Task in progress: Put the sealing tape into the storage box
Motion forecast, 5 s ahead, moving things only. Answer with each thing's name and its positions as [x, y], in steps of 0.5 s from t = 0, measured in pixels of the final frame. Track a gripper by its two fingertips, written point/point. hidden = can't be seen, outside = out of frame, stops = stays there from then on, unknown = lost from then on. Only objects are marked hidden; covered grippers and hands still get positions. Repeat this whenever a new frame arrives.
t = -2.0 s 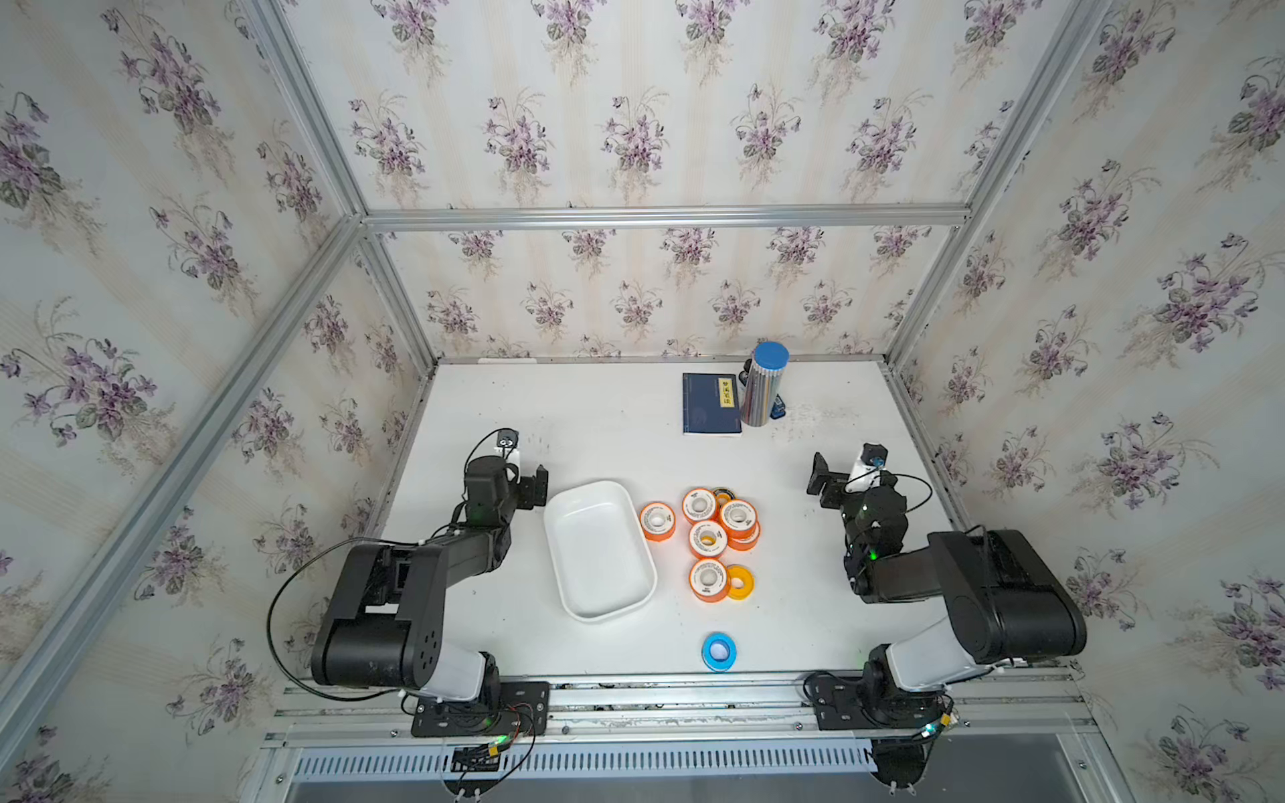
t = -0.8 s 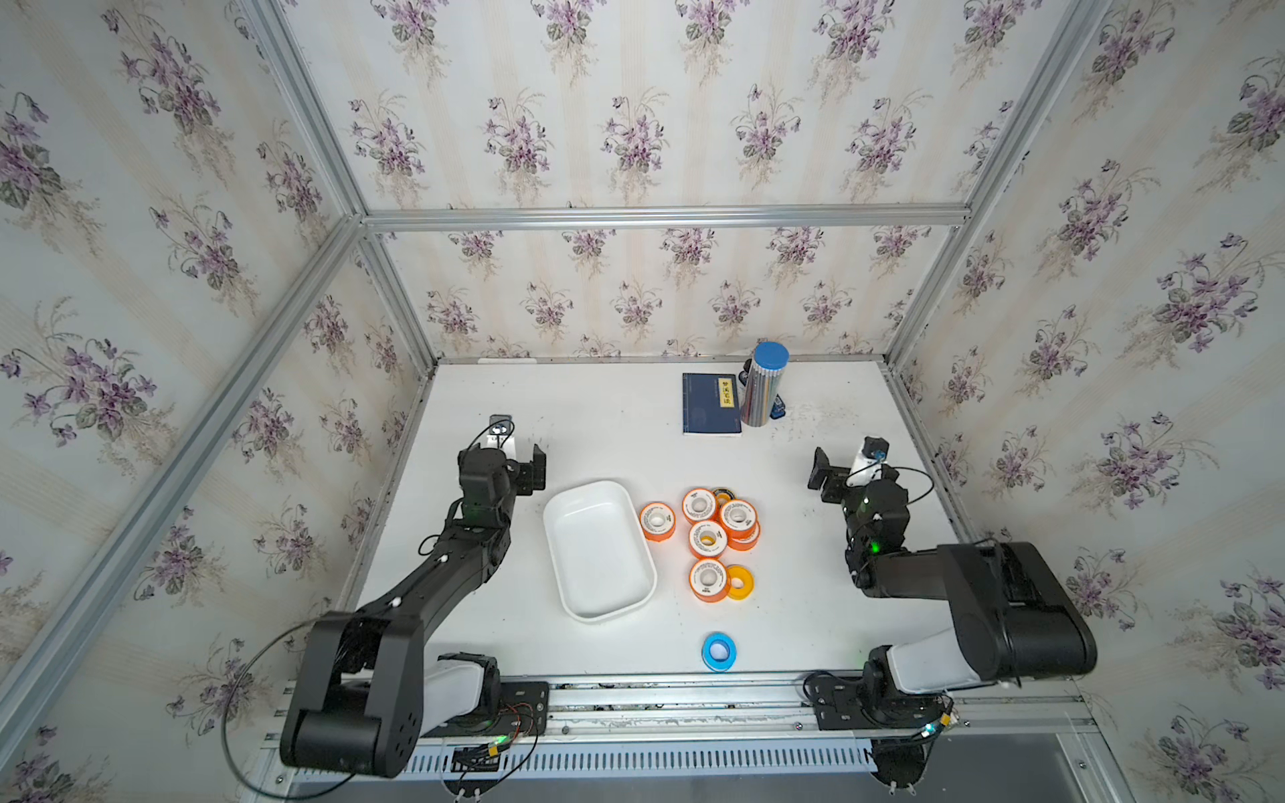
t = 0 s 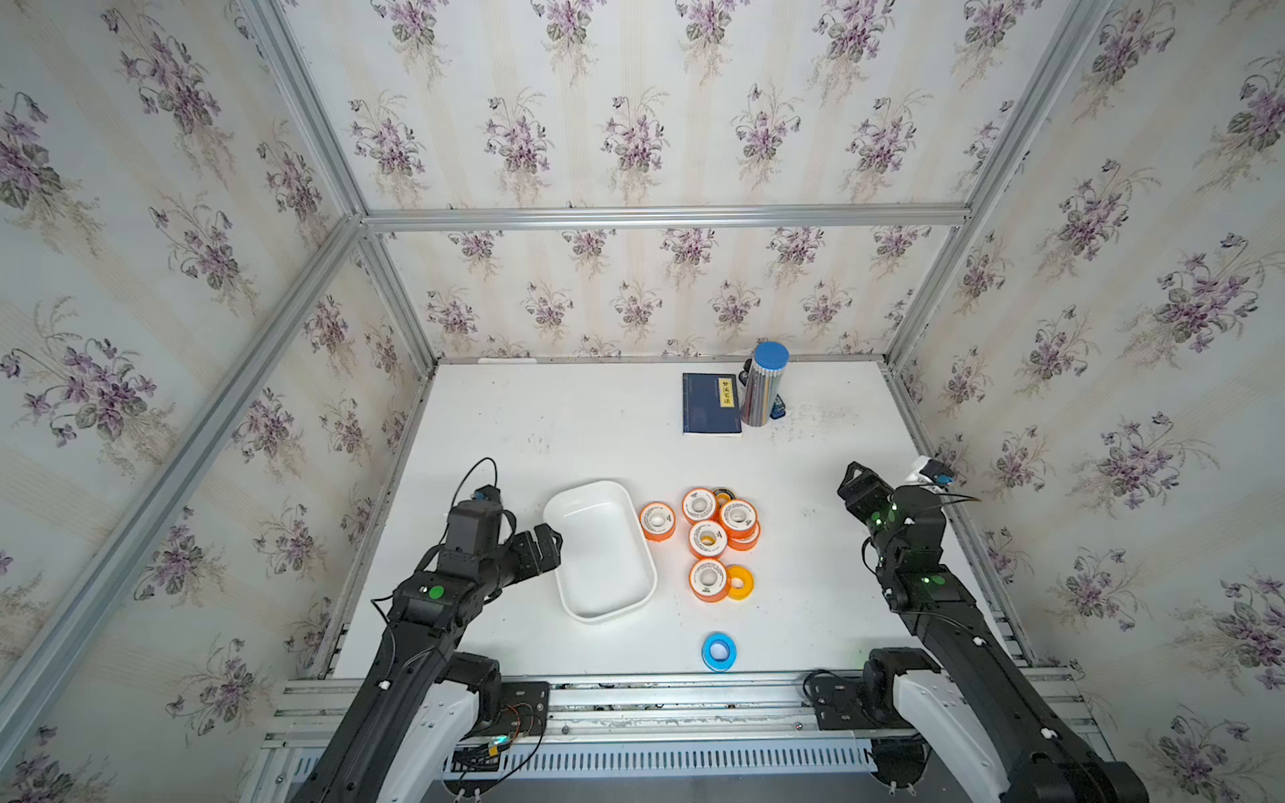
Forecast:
orange and white tape roll: [699, 504] [699, 504] [704, 501] [708, 496] [709, 496] [709, 496] [709, 497] [709, 500] [708, 500] [688, 501] [647, 507]
robot's left gripper: [514, 555]/[560, 537] [544, 565]/[572, 558] [573, 538]/[574, 538] [579, 535]/[591, 535] [553, 509]/[585, 510] [528, 530]/[570, 534] stops
robot's right gripper: [852, 464]/[882, 489] [846, 480]/[876, 505] [843, 481]/[872, 506] [841, 478]/[870, 503] [781, 458]/[816, 470] [693, 484]/[737, 477] [679, 485]/[723, 476] [688, 494]/[731, 485] [692, 498]/[727, 491] [683, 481]/[717, 475] [623, 495]/[657, 484]

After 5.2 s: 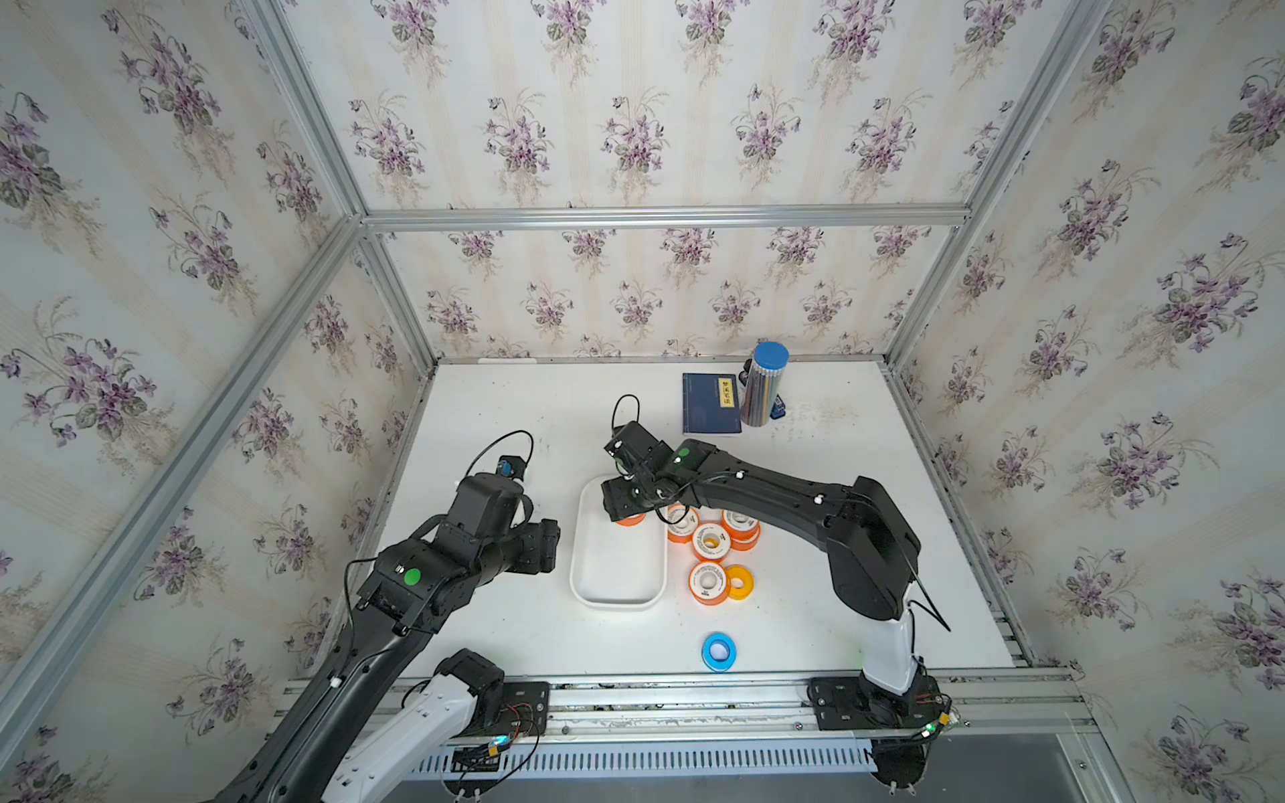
robot's left gripper: [513, 529]/[559, 533] [513, 528]/[559, 531] [512, 528]/[558, 531] [512, 528]/[559, 531] [512, 528]/[559, 531] [512, 528]/[559, 531] [512, 528]/[559, 531] [517, 530]/[563, 533] [533, 531]/[577, 536] [614, 522]/[654, 535] [705, 497]/[751, 524]
robot's right gripper: [606, 505]/[640, 495] [595, 513]/[627, 504] [591, 509]/[623, 499] [591, 498]/[625, 487] [619, 538]/[626, 535] [611, 530]/[617, 528] [611, 524]/[620, 519] [717, 472]/[734, 470] [826, 487]/[857, 506] [839, 494]/[869, 519] [838, 492]/[869, 519]

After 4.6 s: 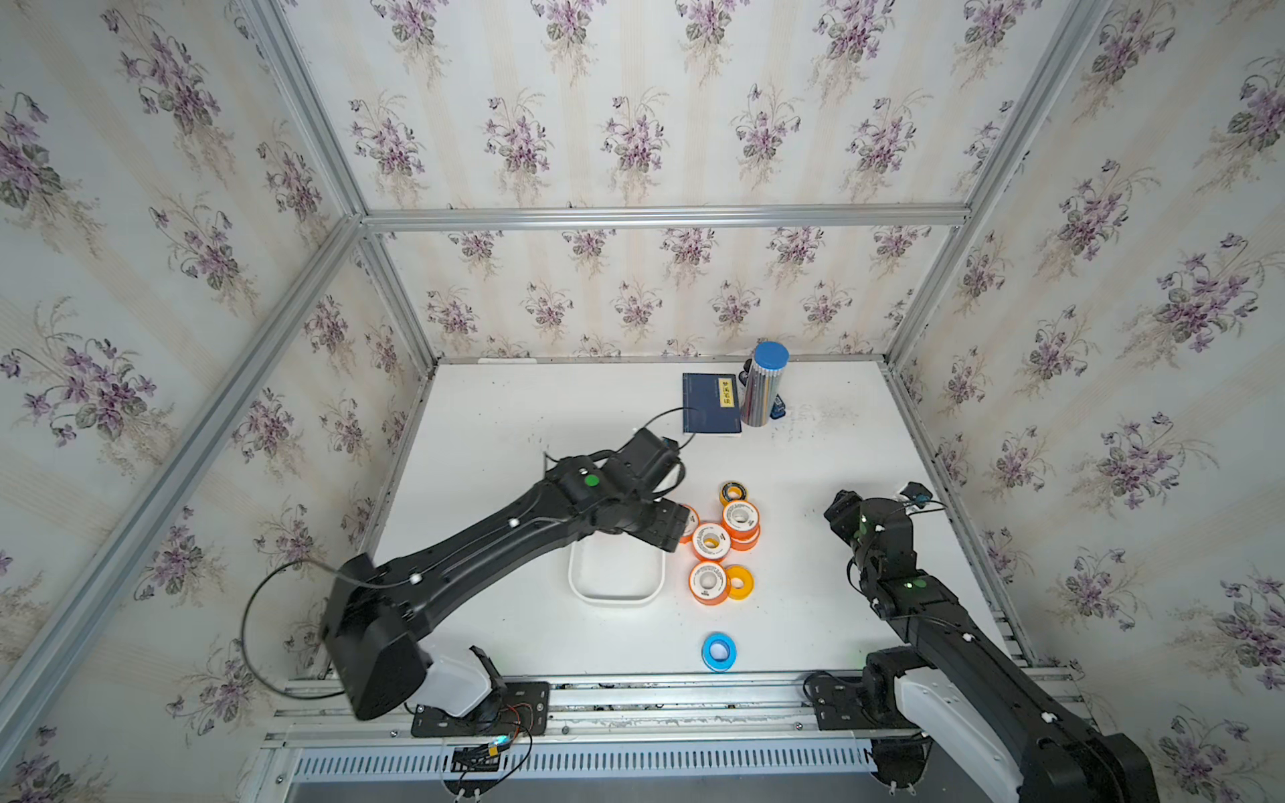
orange and white tape roll: [739, 518] [739, 518] [739, 518] [739, 518] [728, 509] [669, 527] [632, 541] stops
robot's left gripper: [639, 514]/[680, 531] [710, 496]/[756, 522] [722, 504]/[764, 531] [726, 511]/[757, 530] [727, 496]/[756, 514] [646, 511]/[676, 528] [620, 534]/[650, 547] [616, 536]/[651, 549] [609, 537]/[640, 547] [604, 561]/[604, 561] [616, 552]/[616, 552]

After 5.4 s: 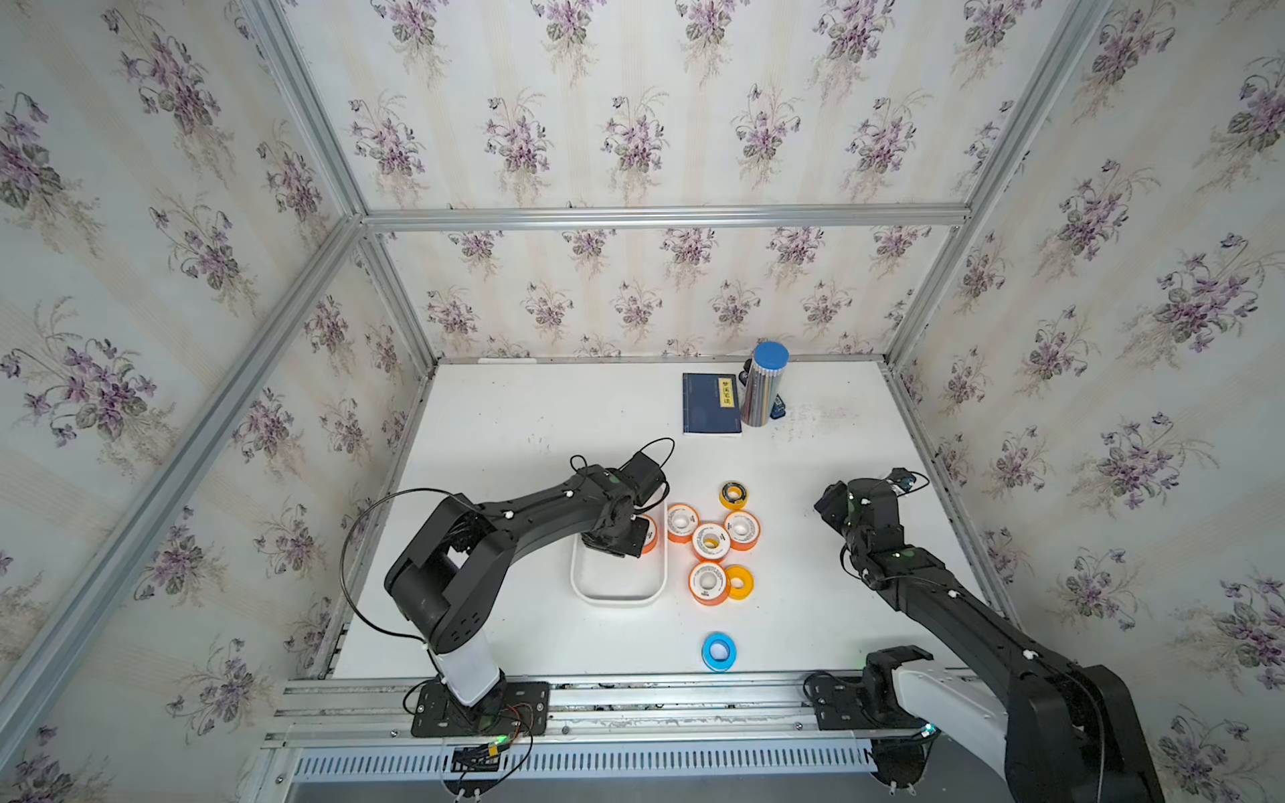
orange and white tape roll: [711, 540] [711, 540] [711, 540] [711, 540] [711, 540] [710, 531] [710, 524] [712, 539] [711, 540] [710, 539] [681, 536]
robot's left gripper: [620, 548]/[621, 548] [596, 524]/[625, 531] [533, 535]/[589, 548] stops
robot's right gripper: [829, 488]/[861, 514] [807, 478]/[838, 496] [695, 495]/[738, 491] [687, 534]/[731, 521] [689, 544]/[729, 530] [690, 534]/[725, 522] [687, 516]/[722, 505] [693, 538]/[730, 527] [691, 543]/[730, 530] [691, 544]/[727, 532] [665, 523]/[702, 511]

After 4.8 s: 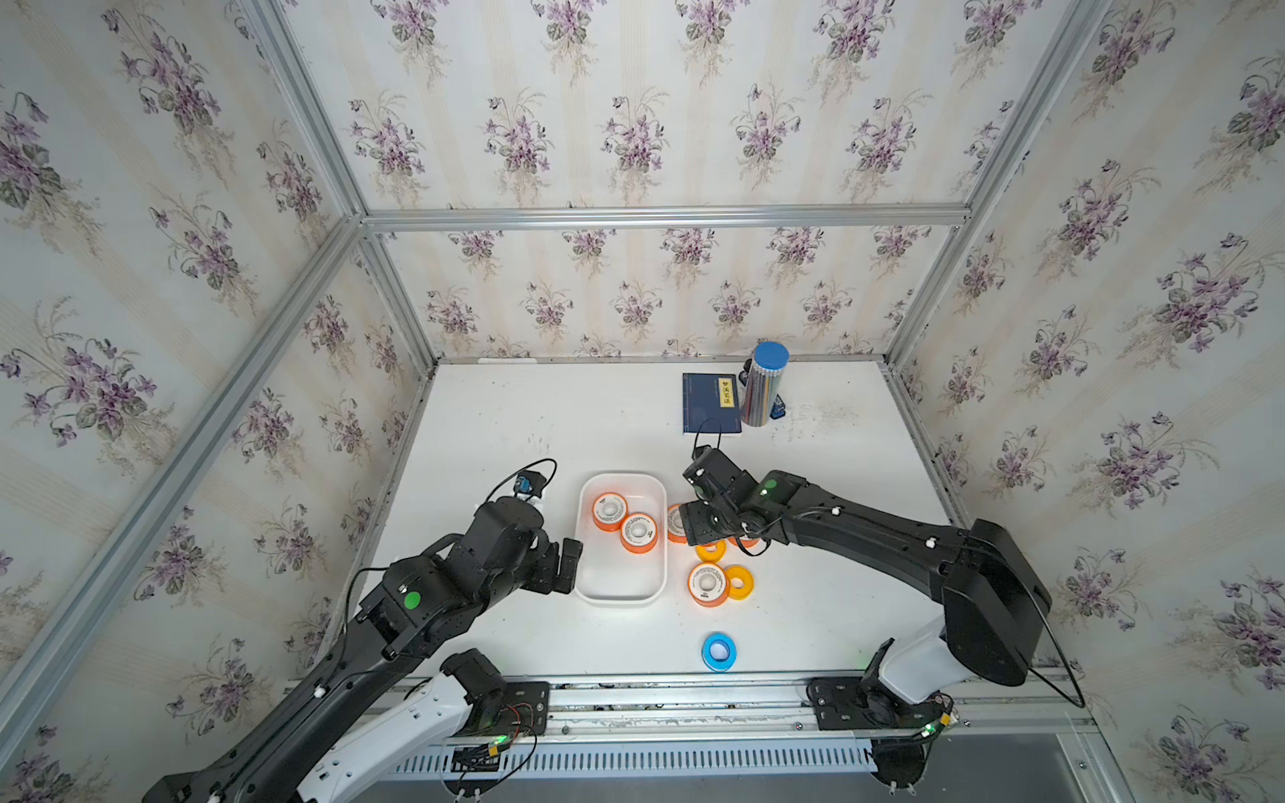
orange and white tape roll: [707, 528] [643, 548] [611, 562] [608, 566] [606, 564] [606, 562] [604, 559] [604, 554] hidden hidden [604, 556]
robot's left gripper: [525, 536]/[581, 547] [523, 535]/[579, 547] [521, 536]/[577, 547] [522, 536]/[578, 547] [522, 536]/[578, 547] [522, 536]/[578, 547] [522, 536]/[579, 547] [523, 536]/[579, 547] [550, 540]/[600, 555] [644, 551]/[686, 581] [693, 557]/[735, 594]
robot's right gripper: [685, 525]/[721, 514] [622, 544]/[656, 527] [589, 565]/[621, 547] [582, 563]/[621, 542] [615, 567]/[628, 559] [622, 584]/[623, 583] [614, 579]/[615, 578] [617, 558]/[624, 553] [755, 486]/[781, 489] [784, 496]/[830, 515] [783, 495]/[828, 515]

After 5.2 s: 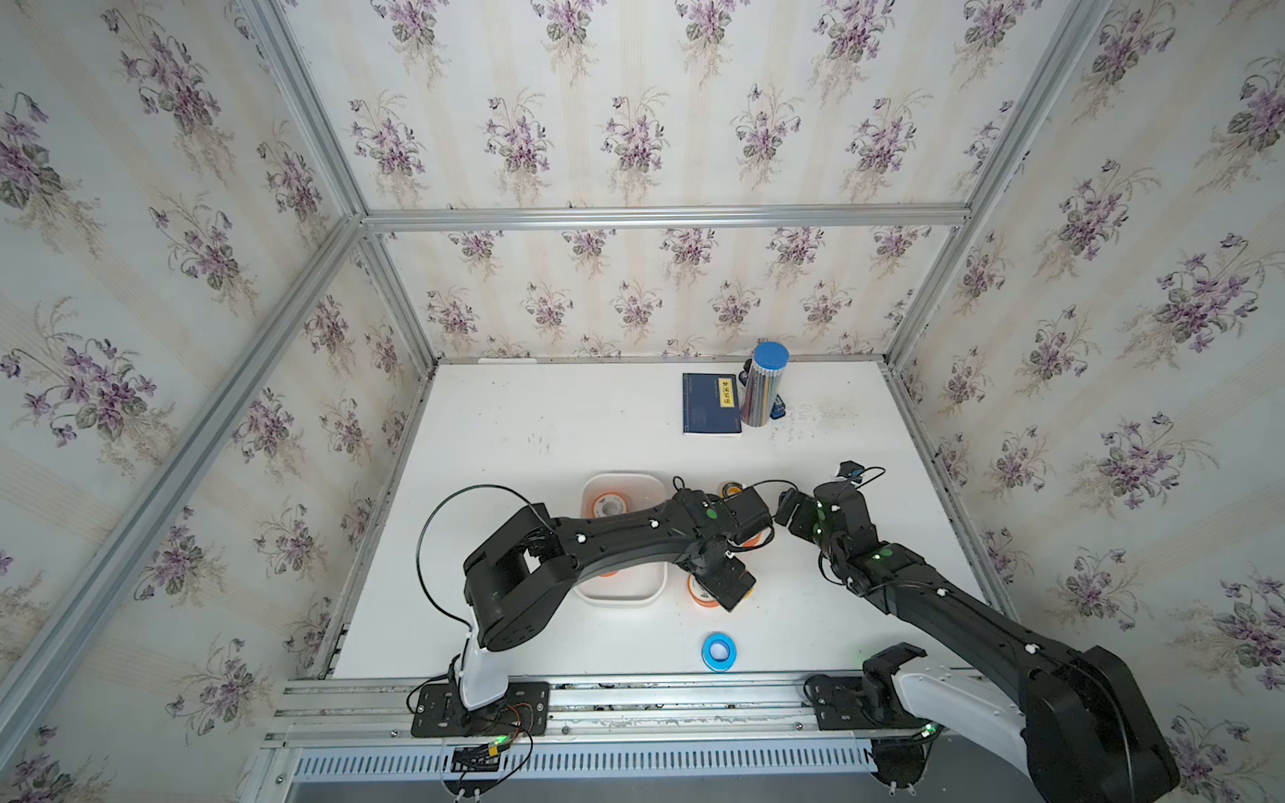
orange and white tape roll: [707, 584] [705, 584] [707, 582] [675, 572] [644, 570] [632, 575] stops
robot's left gripper: [693, 561]/[734, 597] [691, 571]/[726, 601] [698, 574]/[727, 597] [682, 558]/[711, 581] [613, 561]/[645, 578] [625, 566]/[655, 583] [623, 567]/[660, 587] [627, 553]/[664, 572] [593, 540]/[634, 561] [576, 545]/[618, 568] [575, 545]/[618, 568]
robot's right gripper: [782, 496]/[827, 515] [781, 495]/[825, 514] [780, 495]/[825, 514] [780, 495]/[824, 514] [780, 495]/[824, 513] [780, 495]/[823, 514] [779, 495]/[823, 513] [778, 495]/[821, 512] [725, 502]/[767, 505] [717, 521]/[764, 518] [720, 526]/[761, 523]

